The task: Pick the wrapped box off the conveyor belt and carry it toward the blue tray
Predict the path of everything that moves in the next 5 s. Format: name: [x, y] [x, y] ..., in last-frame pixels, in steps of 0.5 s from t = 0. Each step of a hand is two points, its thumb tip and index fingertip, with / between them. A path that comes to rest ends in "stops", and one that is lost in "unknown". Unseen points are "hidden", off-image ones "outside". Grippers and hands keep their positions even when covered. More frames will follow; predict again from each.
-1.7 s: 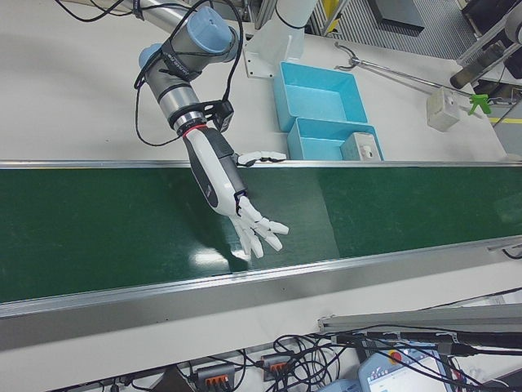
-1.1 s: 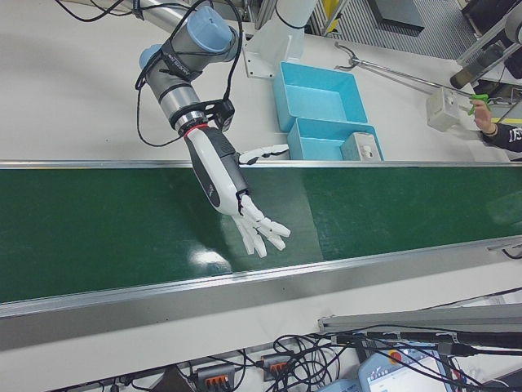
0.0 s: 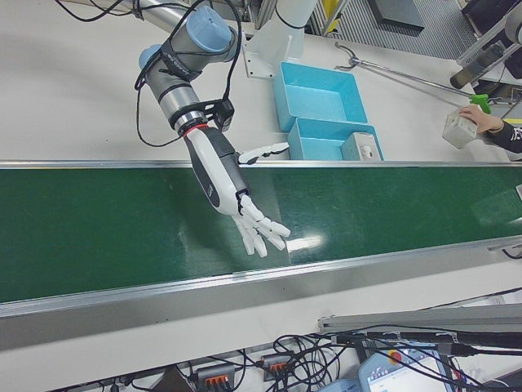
large plastic-wrapped white box: [520, 192] [519, 193] [517, 194] [514, 194] [512, 193] [508, 192] [504, 192] [500, 191] [493, 191] [486, 191] [479, 191]
small white product box: [460, 128] [473, 133] [485, 136] [488, 130] [490, 124] [487, 126] [481, 130] [476, 134] stops
human hand: [459, 114]/[462, 108] [477, 117]/[475, 111] [494, 120]/[488, 114] [503, 122]/[499, 109] [513, 125]/[510, 105] [510, 126]/[507, 108] [503, 127]/[500, 114] [496, 128]/[493, 120] [497, 130]/[494, 122] [496, 126]/[492, 118] [496, 125]/[493, 117]

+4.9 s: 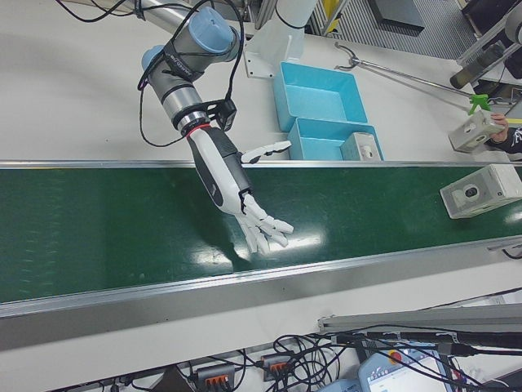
large plastic-wrapped white box: [481, 191] [474, 192] [466, 192] [456, 192] [446, 192] [436, 193] [426, 193] [415, 194] [404, 194] [392, 195] [379, 195]
small white product box: [475, 131] [477, 136] [480, 140] [478, 138] [476, 136] [475, 134] [478, 134] [475, 132] [483, 127] [492, 125] [490, 127]
white five-fingered robot hand: [290, 144]/[293, 229] [291, 145]/[295, 227] [291, 147]/[298, 225] [290, 148]/[296, 226] [289, 149]/[295, 227] [288, 150]/[293, 228] [287, 150]/[291, 230] [286, 149]/[289, 231] [285, 149]/[289, 231] [284, 150]/[288, 232] [283, 153]/[286, 234]
human hand: [494, 122]/[491, 115] [500, 130]/[497, 122] [505, 138]/[502, 130] [502, 135]/[499, 126] [499, 131]/[495, 123] [496, 128]/[492, 120] [499, 124]/[494, 116] [487, 133]/[491, 118] [485, 139]/[496, 118] [493, 138]/[504, 116] [499, 136]/[505, 114]

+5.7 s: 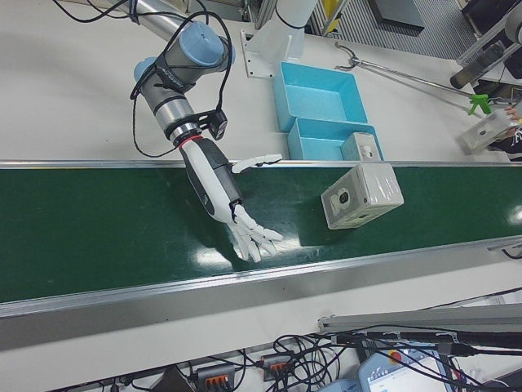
large plastic-wrapped white box: [362, 196] [349, 197] [335, 197] [321, 197] [306, 198] [291, 198] [277, 196] [278, 191] [320, 165] [359, 139] [374, 121]
small white product box: [489, 131] [492, 128] [492, 128] [487, 132] [481, 136] [474, 137] [475, 134] [494, 126] [494, 125] [495, 123] [502, 117]
white five-fingered robot hand: [281, 157]/[282, 238] [281, 157]/[282, 238] [280, 157]/[281, 238] [279, 157]/[280, 239] [278, 159]/[279, 241] [276, 163]/[276, 242] [272, 163]/[276, 239] [271, 164]/[281, 221] [305, 143]/[321, 192] [338, 124]/[360, 164] [353, 110]/[377, 144]
human hand: [507, 134]/[506, 111] [505, 135]/[512, 110] [502, 136]/[512, 110] [500, 137]/[504, 114] [493, 140]/[498, 118] [480, 146]/[495, 121] [477, 146]/[491, 123] [501, 137]/[514, 114] [498, 137]/[512, 114] [496, 136]/[510, 116] [499, 134]/[501, 119]

